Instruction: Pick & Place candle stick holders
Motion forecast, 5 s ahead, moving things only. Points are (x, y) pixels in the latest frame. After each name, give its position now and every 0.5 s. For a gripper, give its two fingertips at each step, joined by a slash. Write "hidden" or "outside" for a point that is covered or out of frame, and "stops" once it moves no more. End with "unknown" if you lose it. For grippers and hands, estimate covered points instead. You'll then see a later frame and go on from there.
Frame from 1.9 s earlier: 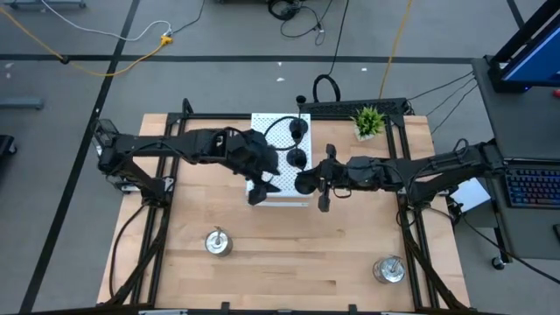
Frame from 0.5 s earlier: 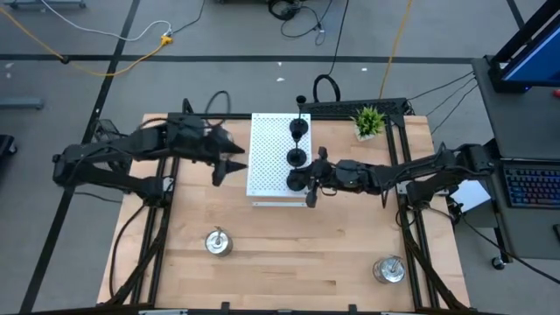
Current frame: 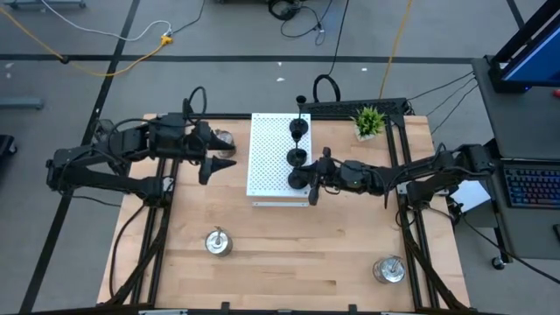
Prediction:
robot's left gripper: (235, 148)/(237, 162) (236, 148)/(237, 162) (236, 148)/(237, 162) (236, 148)/(237, 162) (236, 148)/(237, 163) (235, 148)/(237, 163) (235, 149)/(236, 164) (234, 144)/(237, 159) (234, 142)/(237, 157) (231, 162)/(228, 177) (219, 178)/(214, 193)
robot's right gripper: (293, 169)/(293, 169) (292, 170)/(292, 169) (290, 171)/(290, 170) (292, 174)/(294, 169) (298, 175)/(302, 165) (312, 179)/(315, 170) (327, 181)/(329, 175) (334, 195)/(334, 195) (337, 213)/(337, 213) (334, 233)/(334, 233) (333, 243)/(333, 243)

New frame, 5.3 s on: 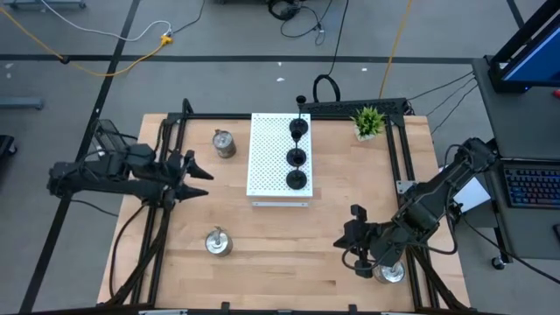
robot's left gripper: (215, 179)/(210, 194) (215, 184)/(208, 198) (215, 185)/(208, 199) (214, 187)/(207, 201) (213, 190)/(205, 204) stops
robot's right gripper: (334, 246)/(334, 246) (338, 247)/(338, 247) (348, 242)/(348, 240) (352, 249)/(355, 242) (350, 250)/(353, 244) (348, 250)/(350, 243) (345, 252)/(347, 246) (366, 268)/(371, 263) (381, 291)/(388, 288) (382, 293)/(389, 291) (383, 299)/(390, 297)

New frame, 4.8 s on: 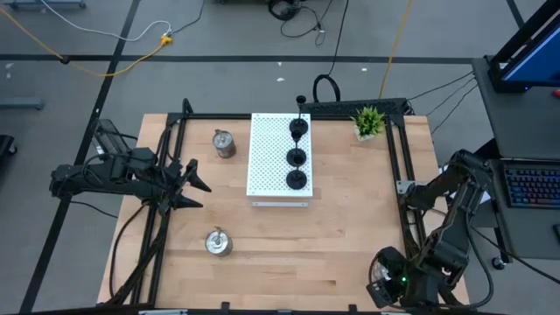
robot's right gripper: (381, 299)/(388, 296) (385, 302)/(392, 299) (388, 305)/(399, 300) (385, 306)/(402, 299) (383, 304)/(404, 296) (383, 300)/(407, 290) (386, 299)/(408, 288) (385, 300)/(408, 289) (385, 300)/(408, 288) (385, 306)/(405, 292) (388, 288)/(411, 276)

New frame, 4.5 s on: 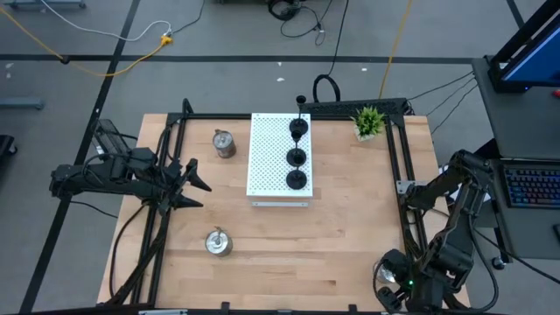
robot's right gripper: (385, 306)/(405, 292) (388, 288)/(411, 276) (386, 279)/(411, 268) (386, 274)/(410, 262) (387, 267)/(409, 255) (384, 267)/(407, 256) (385, 267)/(409, 257) (381, 270)/(404, 261) stops

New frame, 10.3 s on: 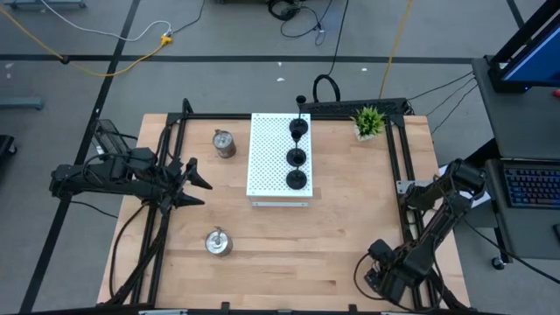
glass jar with metal lid: (385, 268) (369, 258) (343, 247) (319, 240) (308, 236) (297, 231) (297, 237) (302, 246) (304, 248) (305, 254) (305, 257)
robot's left gripper: (213, 190)/(205, 204) (213, 190)/(205, 203) (213, 190)/(205, 203) (215, 186)/(209, 195) (221, 193)/(212, 202) (243, 213)/(237, 225) (264, 231)/(259, 248) (278, 235)/(275, 252) (288, 243)/(285, 265) (292, 240)/(290, 261) (297, 241)/(295, 262)
robot's right gripper: (376, 272)/(392, 260) (361, 262)/(375, 248) (337, 256)/(349, 242) (308, 248)/(317, 233) (292, 237)/(299, 220) (291, 239)/(297, 221) (291, 245)/(296, 227) (298, 257)/(300, 236) (301, 259)/(301, 237) (303, 265)/(303, 243) (301, 271)/(299, 249)

